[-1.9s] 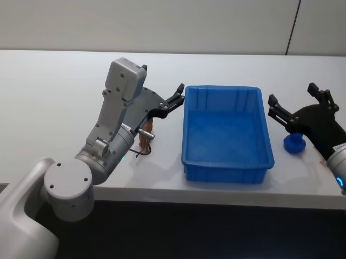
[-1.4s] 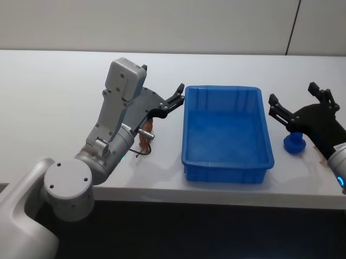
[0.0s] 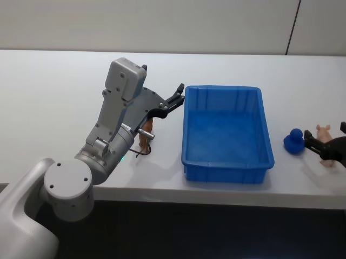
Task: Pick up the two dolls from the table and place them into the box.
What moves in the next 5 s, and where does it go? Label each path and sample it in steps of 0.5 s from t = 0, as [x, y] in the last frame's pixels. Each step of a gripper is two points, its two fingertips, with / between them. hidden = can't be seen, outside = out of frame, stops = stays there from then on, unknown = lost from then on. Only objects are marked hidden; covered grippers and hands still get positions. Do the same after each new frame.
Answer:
pink toy pig: [326, 145] [326, 145] [326, 144] [328, 142] [330, 121] [308, 101] [266, 101] [215, 142] [204, 151] stops
robot's right gripper: [307, 136]/[341, 128] [311, 148]/[344, 142] [315, 152]/[341, 148] [321, 152]/[334, 150] [324, 133]/[337, 130] [305, 109]/[318, 105] [262, 107]/[273, 101] [238, 118]/[259, 104] [248, 119]/[277, 103] [276, 125]/[306, 112] [283, 136]/[313, 125]

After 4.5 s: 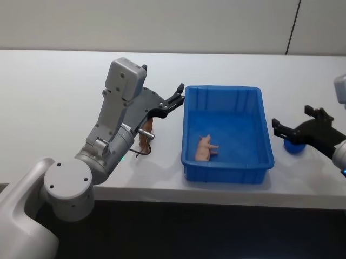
blue toy duck: [295, 142] [295, 142] [294, 141] [294, 140] [294, 139] [287, 111] [267, 94] [248, 97] [229, 145] [248, 135] [248, 136]
robot's right gripper: [276, 125]/[306, 112] [283, 136]/[313, 125] [279, 142]/[308, 132] [280, 144]/[302, 136] [283, 142]/[297, 137] [282, 116]/[294, 111] [257, 94]/[266, 88] [236, 102]/[251, 92] [236, 105]/[265, 87] [259, 105]/[289, 89] [272, 109]/[303, 93]

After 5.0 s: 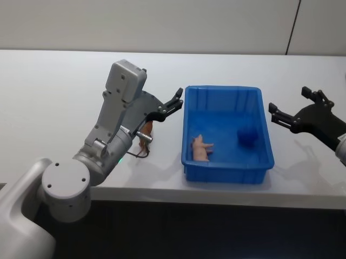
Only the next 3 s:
brown toy lion: [145, 128] [145, 128] [145, 128] [145, 128] [151, 121] [160, 110] [168, 101]
robot's left gripper: [141, 73]/[175, 91] [130, 90]/[162, 107] [124, 111]/[154, 125] [127, 120]/[156, 133] [135, 127]/[154, 136] [145, 126]/[154, 131] [161, 98]/[170, 104]

